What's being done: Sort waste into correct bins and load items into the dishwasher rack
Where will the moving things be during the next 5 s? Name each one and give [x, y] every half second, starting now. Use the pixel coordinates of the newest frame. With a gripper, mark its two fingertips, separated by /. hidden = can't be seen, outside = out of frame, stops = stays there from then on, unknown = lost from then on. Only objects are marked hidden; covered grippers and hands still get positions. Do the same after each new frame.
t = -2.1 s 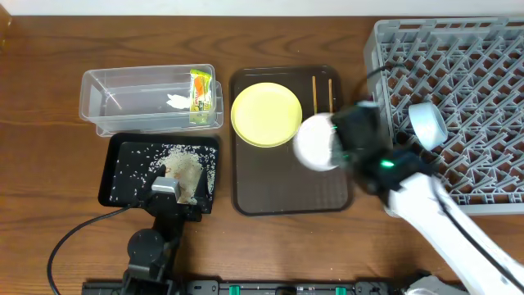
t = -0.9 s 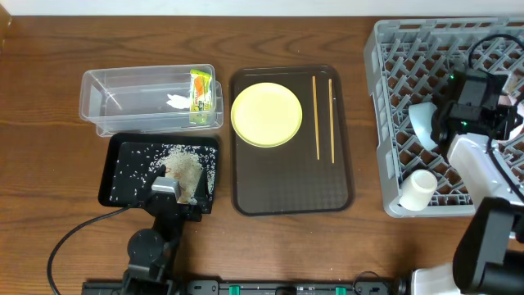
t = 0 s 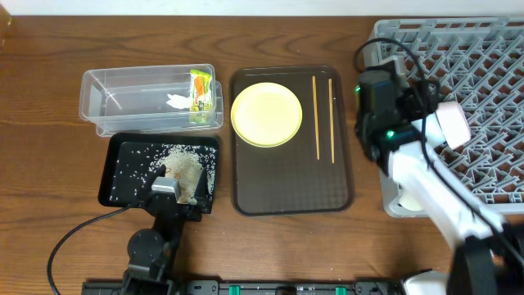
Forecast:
yellow plate: [266, 115] [266, 115] [263, 119] [283, 120] [417, 102] [499, 91] [513, 86] [502, 101] [489, 107] [476, 110] [468, 111]
robot's right gripper: [408, 93]/[434, 84] [298, 142]/[316, 142] [284, 129]/[296, 134] [310, 136]/[310, 136] [479, 124]/[479, 124] outside outside outside [424, 64]/[454, 53] [314, 120]/[342, 106] [308, 121]/[329, 122]

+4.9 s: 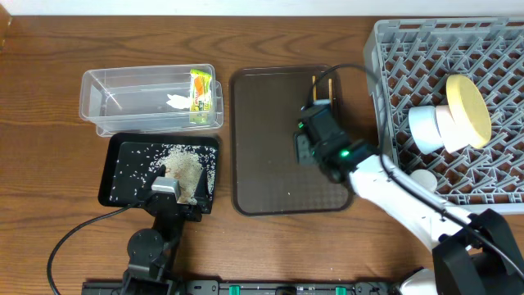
wooden chopstick: [316, 118] [316, 118] [318, 119] [347, 112] [386, 103] hidden hidden hidden hidden hidden hidden
wooden chopstick: [332, 121] [332, 121] [332, 121] [332, 121] [332, 121] [332, 121] [333, 121] [334, 121] [348, 113] [373, 97] [398, 81]
robot's right gripper: [299, 139]/[323, 137] [310, 126]/[326, 126] [316, 135]/[316, 135] [391, 106]/[391, 106] [393, 105]/[407, 104] [319, 131]/[337, 127] [320, 134]/[329, 133] [316, 127]/[333, 125] [334, 133]/[342, 132] [335, 134]/[335, 134] [397, 97]/[397, 97]

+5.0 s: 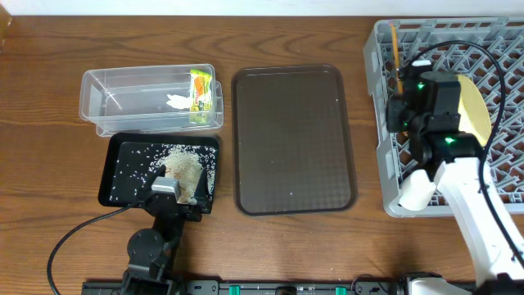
wooden chopstick: [400, 80] [397, 101] [395, 121] stops
robot's right gripper: [400, 98]/[400, 98] [384, 106]/[407, 103] [357, 159]/[402, 132] [366, 203]/[412, 172] [371, 184]/[419, 164] [359, 178]/[403, 161] stops

